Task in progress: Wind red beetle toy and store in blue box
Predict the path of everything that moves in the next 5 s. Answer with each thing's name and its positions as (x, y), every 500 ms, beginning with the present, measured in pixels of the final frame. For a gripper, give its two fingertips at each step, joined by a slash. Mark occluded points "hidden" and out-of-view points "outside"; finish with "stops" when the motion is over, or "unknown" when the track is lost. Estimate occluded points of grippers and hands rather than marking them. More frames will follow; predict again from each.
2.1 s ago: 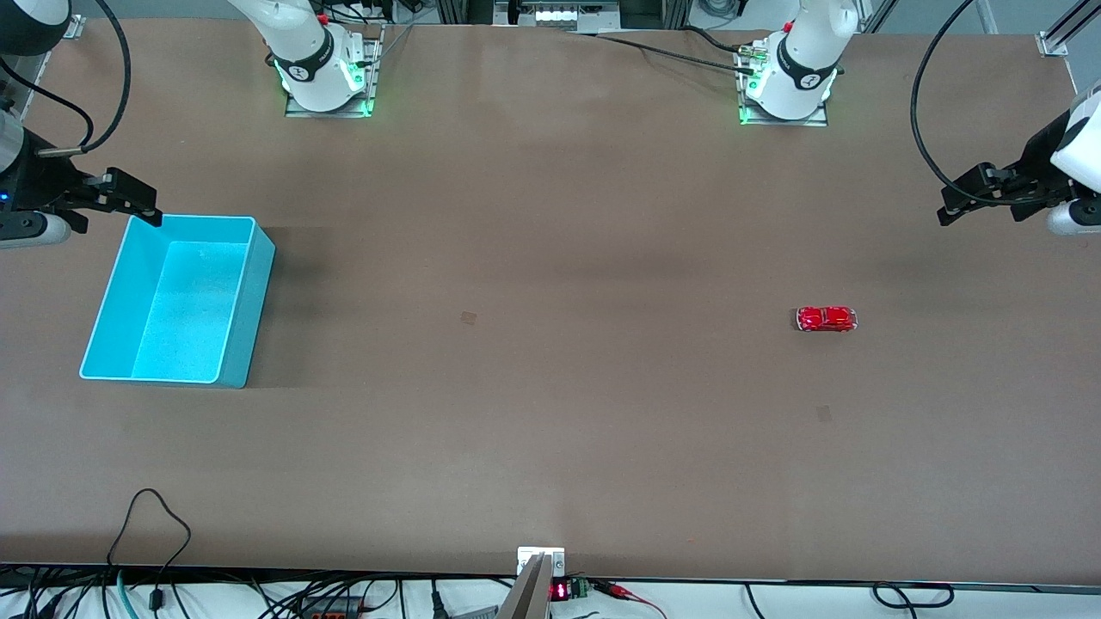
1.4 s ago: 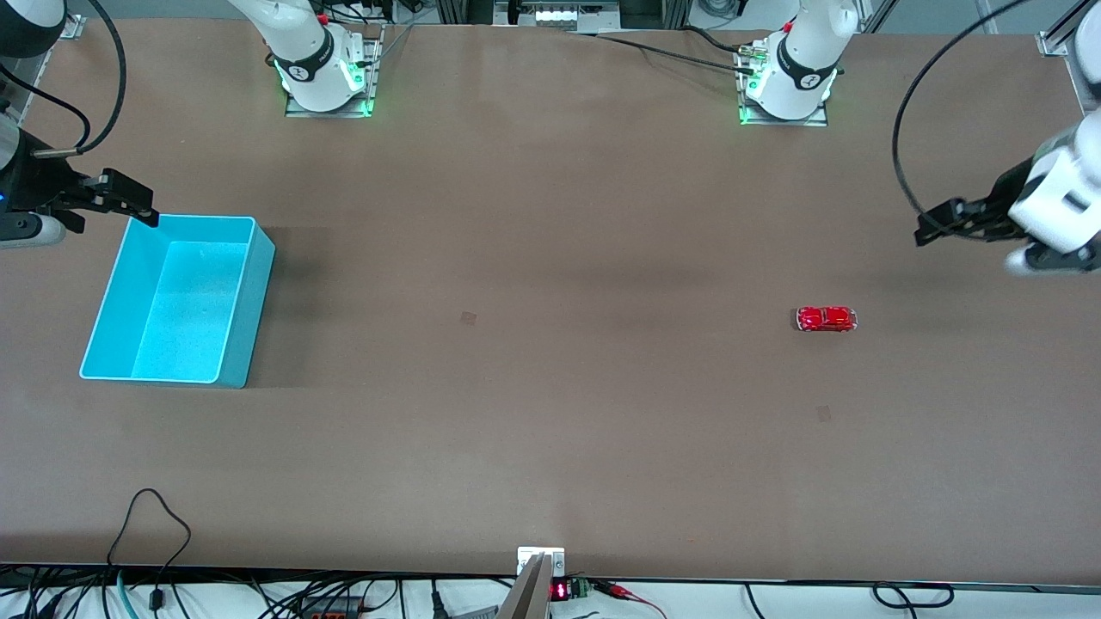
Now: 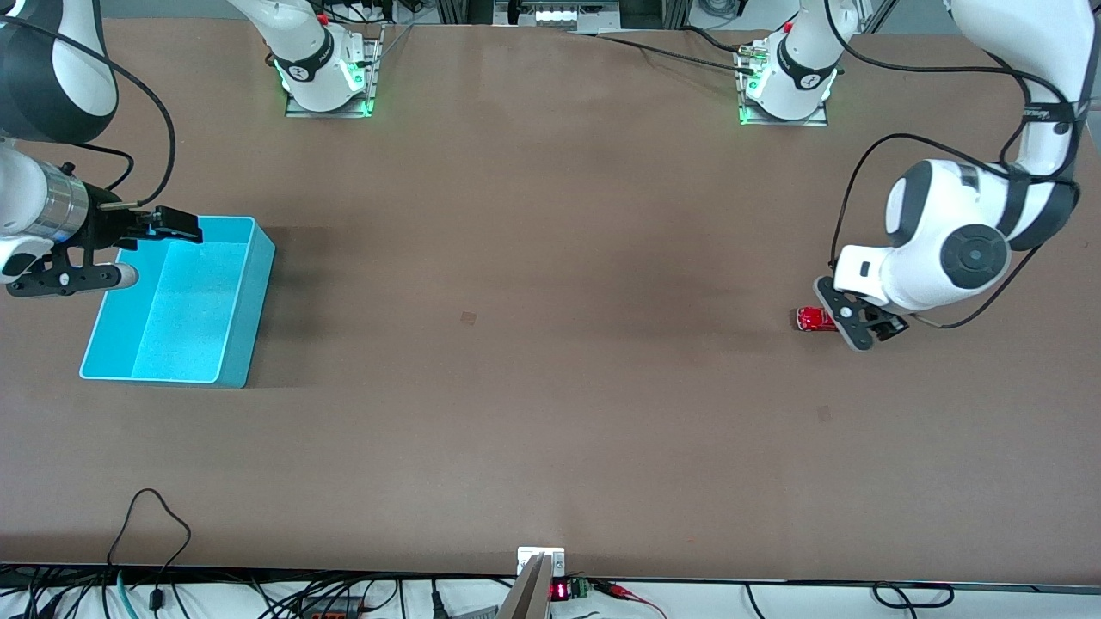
red beetle toy car: (826, 318) (826, 318) (826, 318) (826, 318) (825, 317) (824, 317) (827, 316) (839, 316) (850, 315) (868, 314) (891, 310)
robot's left gripper: (835, 281)/(862, 323) (837, 284)/(853, 328) (831, 289)/(841, 332) (832, 291)/(841, 333) (829, 293)/(838, 335) (829, 298)/(836, 331) (825, 306)/(829, 325) (824, 305)/(827, 325) (829, 305)/(834, 325) (871, 302)/(875, 322) (907, 299)/(912, 318)

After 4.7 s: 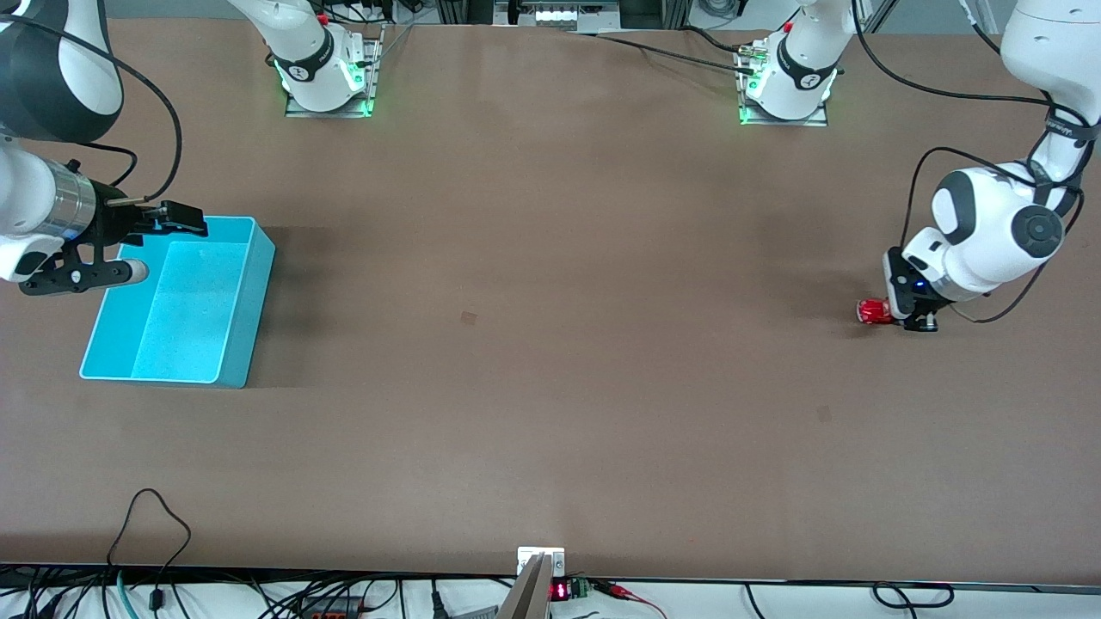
red beetle toy car: (888, 311) (895, 308) (783, 313) (565, 323) (338, 333) (288, 336) stops
robot's left gripper: (891, 300)/(895, 320) (903, 286)/(909, 317) (919, 269)/(919, 317) (879, 270)/(884, 320) (847, 288)/(889, 330) (904, 319)/(969, 334) (939, 271)/(1007, 270) (942, 257)/(1008, 256) (934, 243)/(998, 241) (939, 237)/(1004, 235) (937, 233)/(1001, 231)
robot's right gripper: (143, 239)/(201, 230) (143, 239)/(201, 230) (143, 239)/(201, 230) (143, 239)/(201, 230) (143, 239)/(201, 230) (142, 238)/(201, 230) (151, 241)/(208, 232) (200, 272)/(251, 260) (246, 300)/(291, 275) (253, 328)/(279, 287) (274, 347)/(285, 303)

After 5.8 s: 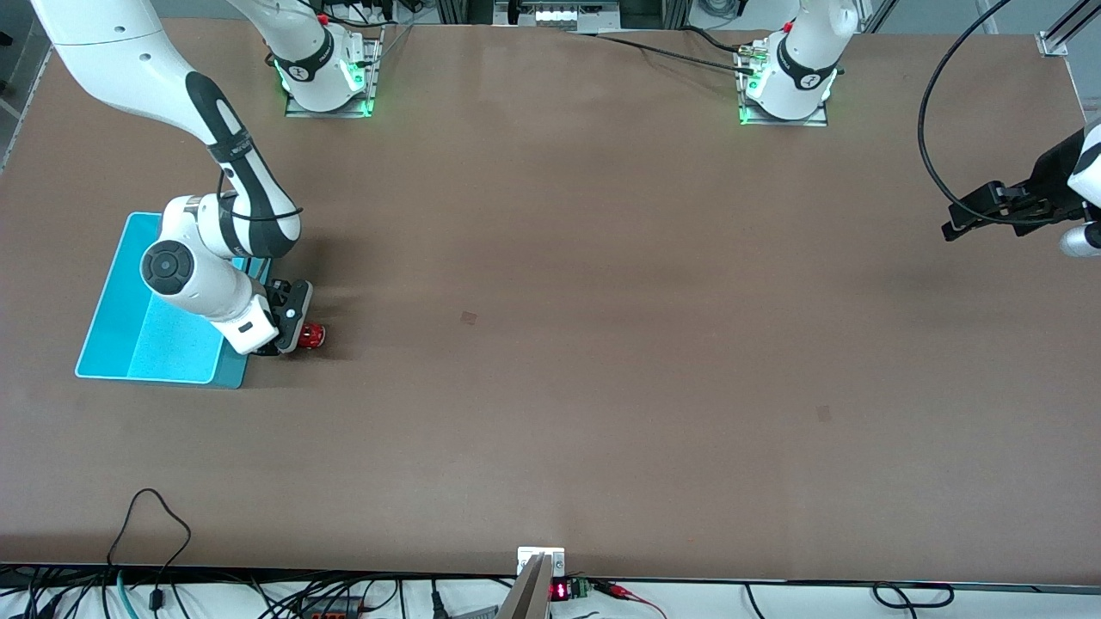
red beetle toy car: (296, 335) (290, 336) (251, 325) (196, 298) (193, 281) (203, 274) stops
robot's right gripper: (286, 343)/(296, 314) (282, 345)/(292, 326) (237, 330)/(257, 316) (176, 293)/(198, 291) (189, 282)/(210, 282) (193, 269)/(213, 270) (189, 268)/(210, 268) (158, 278)/(203, 278) (106, 286)/(161, 280) (59, 258)/(124, 245) (56, 243)/(123, 231)

